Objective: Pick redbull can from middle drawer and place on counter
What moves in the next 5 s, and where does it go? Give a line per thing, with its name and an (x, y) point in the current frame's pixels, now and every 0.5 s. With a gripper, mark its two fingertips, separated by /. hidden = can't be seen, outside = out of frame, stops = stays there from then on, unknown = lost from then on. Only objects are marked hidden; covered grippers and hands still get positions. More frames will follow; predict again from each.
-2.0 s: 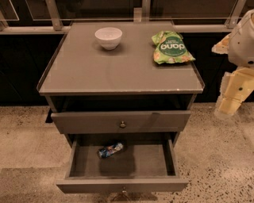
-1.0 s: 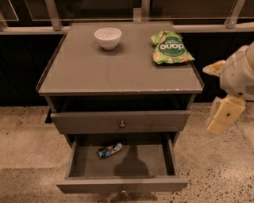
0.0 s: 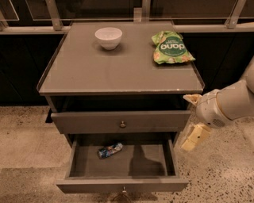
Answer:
robot gripper: (183, 97)/(183, 150) (177, 109)/(172, 159) (171, 121)/(161, 167) (167, 130)/(154, 173) (168, 131)/(154, 175) (163, 133)/(149, 175) (158, 136)/(143, 174) (152, 135)/(138, 173) (146, 135)/(133, 172) (141, 135)/(129, 170) (138, 135)/(125, 169)

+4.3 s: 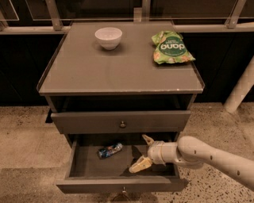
robot gripper: (142, 135)/(130, 171) (139, 135)/(126, 169) (136, 135)/(123, 168) (133, 135)/(120, 167) (132, 136)/(118, 168) (130, 137)/(116, 168) (127, 137)/(113, 168) (123, 137)/(109, 168) (121, 136)/(107, 167) (116, 139)/(106, 161) (113, 144)/(107, 157)

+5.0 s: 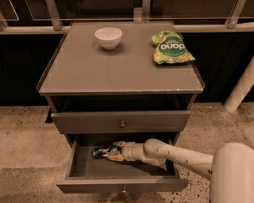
crushed Red Bull can: (106, 152) (106, 153) (107, 153) (111, 152) (120, 150) (126, 146) (127, 145) (125, 143) (125, 135) (124, 130) (121, 125)
robot gripper: (113, 144)/(107, 157) (114, 144)/(108, 157) (115, 145)/(109, 158) (118, 145)/(113, 158) (128, 142)/(122, 155) (134, 138)/(128, 151) (135, 137)/(129, 150) (134, 134)/(127, 148) (134, 125)/(127, 141) (133, 119)/(127, 136) (131, 113)/(125, 131)

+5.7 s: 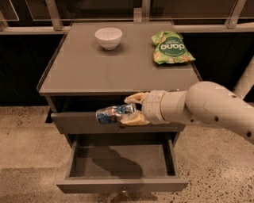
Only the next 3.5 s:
crushed Red Bull can: (116, 114) (114, 103) (112, 90) (112, 79) (113, 73) (113, 71) (114, 70) (126, 65)
robot gripper: (125, 101)/(120, 121) (123, 89)/(119, 110) (122, 76)/(118, 98) (123, 67)/(118, 88) (123, 62)/(117, 81) (124, 61)/(117, 80) (124, 59)/(117, 79) (134, 46)/(117, 91)

